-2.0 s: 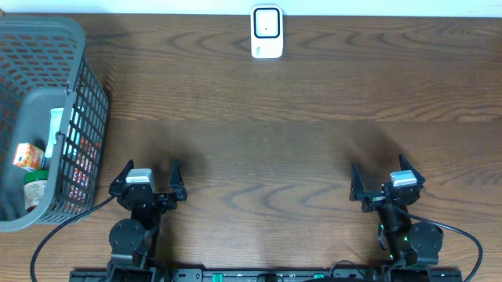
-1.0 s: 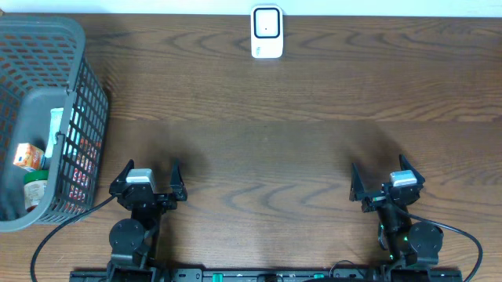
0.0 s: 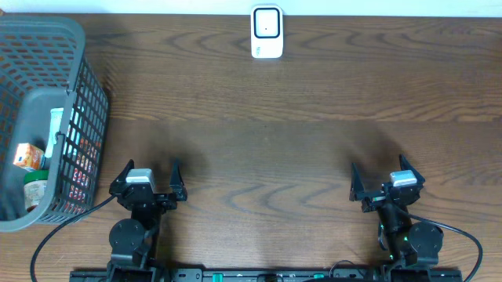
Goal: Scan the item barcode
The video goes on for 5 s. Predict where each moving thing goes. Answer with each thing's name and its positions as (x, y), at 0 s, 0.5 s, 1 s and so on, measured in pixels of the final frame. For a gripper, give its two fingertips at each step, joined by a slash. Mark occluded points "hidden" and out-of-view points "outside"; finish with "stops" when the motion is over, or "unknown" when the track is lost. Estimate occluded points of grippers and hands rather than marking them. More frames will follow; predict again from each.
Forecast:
robot's left gripper: (132, 162)/(173, 160) (132, 163)/(173, 160) (132, 163)/(173, 160) (133, 163)/(173, 160) (138, 168)/(178, 167) (154, 176)/(194, 178) (189, 154)/(222, 161) (96, 97)/(142, 81) outside/(15, 112) outside/(24, 150) (12, 193)/(49, 163)

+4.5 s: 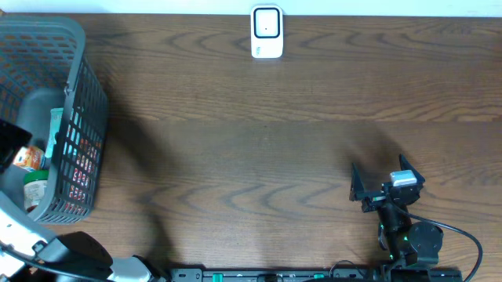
white jar with green lid: (36, 190) (36, 190) (36, 190) hidden hidden hidden hidden (2, 91) (148, 50) (217, 67) (237, 99)
robot's left gripper: outside/(24, 150) (12, 193)/(49, 163) (15, 185)/(55, 164) (22, 186)/(63, 171) (20, 201)/(59, 185) (34, 204)/(59, 191) (4, 177)/(32, 162) outside/(21, 85) (137, 56)/(170, 56) (233, 72)/(261, 74) (244, 121)/(269, 115)

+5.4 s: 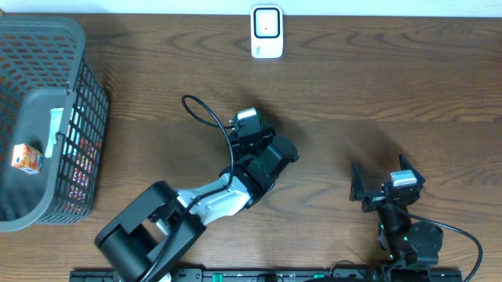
white jar with green lid: (253, 124) hidden (258, 132) hidden (265, 134) stops
small orange box: (27, 158) (27, 158) (27, 158) (27, 158) hidden (27, 158) (27, 158) (27, 158) (27, 158) (29, 160) (36, 164)
robot's left gripper: (237, 127)/(260, 119) (235, 129)/(262, 122) (246, 130)/(282, 127) (209, 107)/(255, 102) outside/(54, 106) outside/(12, 97) outside/(16, 102) (2, 170)/(19, 130) (8, 190)/(17, 152) (19, 181)/(25, 145) (26, 174)/(29, 157)

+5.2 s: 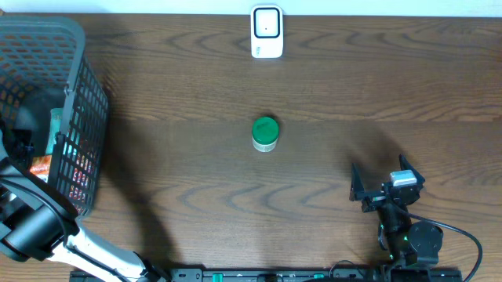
small orange box: (42, 167) (42, 167) hidden hidden hidden hidden (191, 92) (231, 133) (227, 146) stops
robot's left gripper: (28, 167)/(28, 165) (31, 193)/(40, 158) (37, 194)/(42, 159) (43, 193)/(46, 166) (26, 182)/(29, 160) (15, 106)/(15, 77) (181, 107)/(203, 92) (217, 138)/(237, 131) (205, 127)/(240, 112) (9, 113)/(41, 66) outside

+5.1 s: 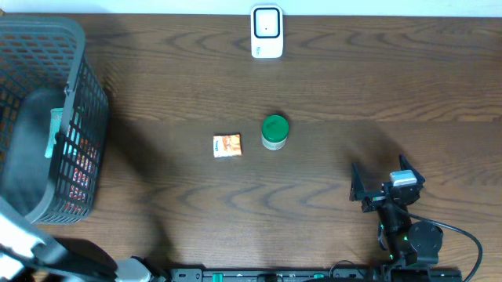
light teal packet: (63, 133) (63, 133) (63, 133) (64, 128) (62, 125) (58, 133) (62, 141) (65, 146) (65, 146) (64, 145) (63, 142)
robot's left gripper: outside (29, 162)/(30, 123) (48, 167)/(47, 130) (65, 158)/(65, 123) (71, 139)/(71, 138) (12, 105)/(12, 103) (3, 152)/(9, 114) (35, 142)/(68, 127) (35, 134)/(74, 137) (47, 141)/(82, 144) (54, 141)/(84, 144)

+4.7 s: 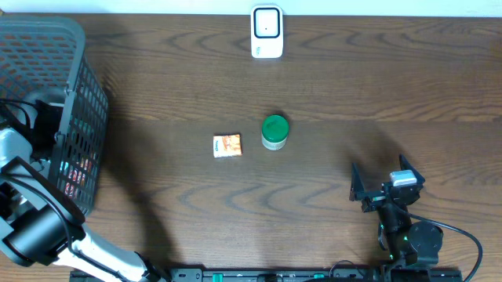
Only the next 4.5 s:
white jar with green lid: (275, 132) (275, 132) (275, 132) (275, 132) (275, 132) hidden hidden hidden hidden (259, 123)
light teal packet: (64, 145) (62, 140) (50, 128) (16, 78) (165, 68) (259, 103) (323, 144) (317, 146) (311, 146) (305, 146)
robot's left gripper: (51, 143)/(85, 145) (60, 141)/(80, 143) (49, 135)/(65, 134) outside (161, 55)/(174, 59) (303, 110)/(316, 117) (317, 141)/(331, 146) (314, 148)/(328, 153) (289, 142)/(305, 147) (277, 138)/(305, 147)

